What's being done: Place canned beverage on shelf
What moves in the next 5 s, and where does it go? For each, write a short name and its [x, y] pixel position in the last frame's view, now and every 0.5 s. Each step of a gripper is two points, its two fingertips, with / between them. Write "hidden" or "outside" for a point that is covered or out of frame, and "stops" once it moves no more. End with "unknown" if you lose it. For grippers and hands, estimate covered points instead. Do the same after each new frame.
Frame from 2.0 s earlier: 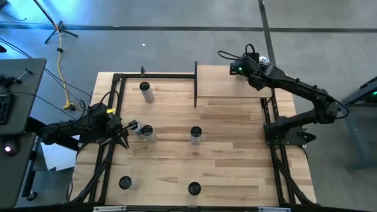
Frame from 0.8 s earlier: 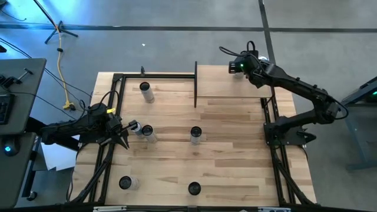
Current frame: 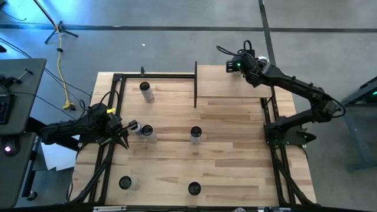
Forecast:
robot's right gripper: [237, 60]/[246, 60] [236, 62]/[247, 61] [238, 61]/[250, 60] [242, 63]/[254, 63] [240, 64]/[252, 63] [237, 76]/[249, 74] [217, 119]/[227, 112] [203, 144]/[211, 136] [194, 153]/[202, 142] [198, 154]/[204, 142] [195, 141]/[201, 130]

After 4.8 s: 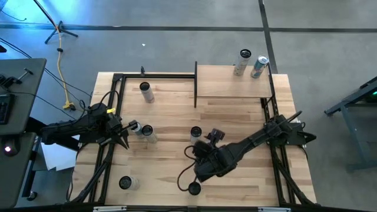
robot's right gripper: [199, 147]/[205, 136] [194, 133]/[200, 122] [195, 133]/[202, 123] [195, 136]/[202, 127] [194, 142]/[199, 131] [195, 141]/[199, 129] stops

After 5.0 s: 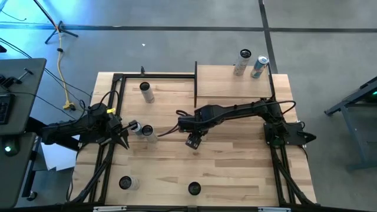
silver can with black lid: hidden [203, 139] [211, 134] [216, 129] [223, 126] [224, 131] [224, 131] [225, 130] [226, 130] [227, 127] [227, 126]
robot's right gripper: [194, 139]/[199, 130] [200, 137]/[208, 131] [207, 131]/[214, 124] [207, 129]/[214, 122] [219, 128]/[227, 124] [223, 128]/[232, 126] [221, 127]/[231, 125] [220, 128]/[229, 126] [226, 127]/[236, 125] [225, 125]/[234, 122] [223, 124]/[232, 121]

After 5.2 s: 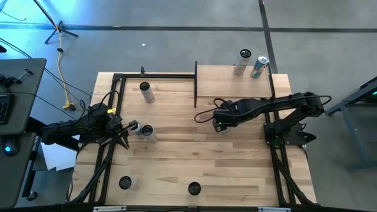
silver can with black lid: [227, 126] [227, 126] [227, 126] [227, 126] [226, 126] [225, 127] [223, 128] [221, 121] [224, 101] [226, 83] [227, 72]
robot's right gripper: [222, 124]/[231, 121] [222, 125]/[237, 122] [220, 131]/[235, 127] [221, 129]/[235, 124] [221, 125]/[235, 121] [221, 123]/[234, 119] [220, 124]/[228, 121] [218, 116]/[228, 113] [219, 92]/[229, 90] [222, 75]/[232, 77] [224, 65]/[233, 66]

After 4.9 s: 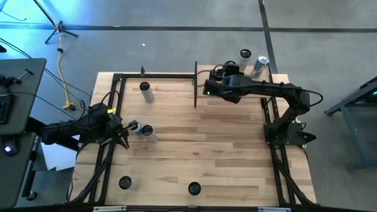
silver can with black lid: [227, 74] [227, 66] [227, 64] stops
robot's right gripper: [225, 66]/[235, 68] [221, 58]/[231, 60] [220, 57]/[229, 58] [220, 55]/[231, 57] [220, 55]/[231, 57] [219, 57]/[230, 59] [219, 57]/[230, 59] [217, 58]/[232, 60] [219, 63]/[235, 65] [217, 82]/[233, 81] [211, 126]/[226, 119]

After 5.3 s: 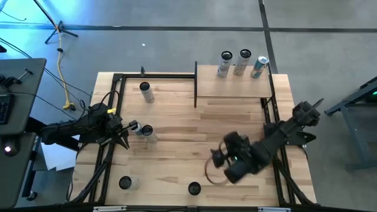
robot's right gripper: [212, 151]/[225, 142] [214, 167]/[223, 152] [207, 156]/[216, 140] [212, 160]/[222, 143] [231, 134]/[241, 122] [240, 127]/[246, 117] [232, 141]/[237, 132] [208, 157]/[206, 140] [202, 142]/[202, 131] [210, 134]/[210, 119] [222, 129]/[221, 113]

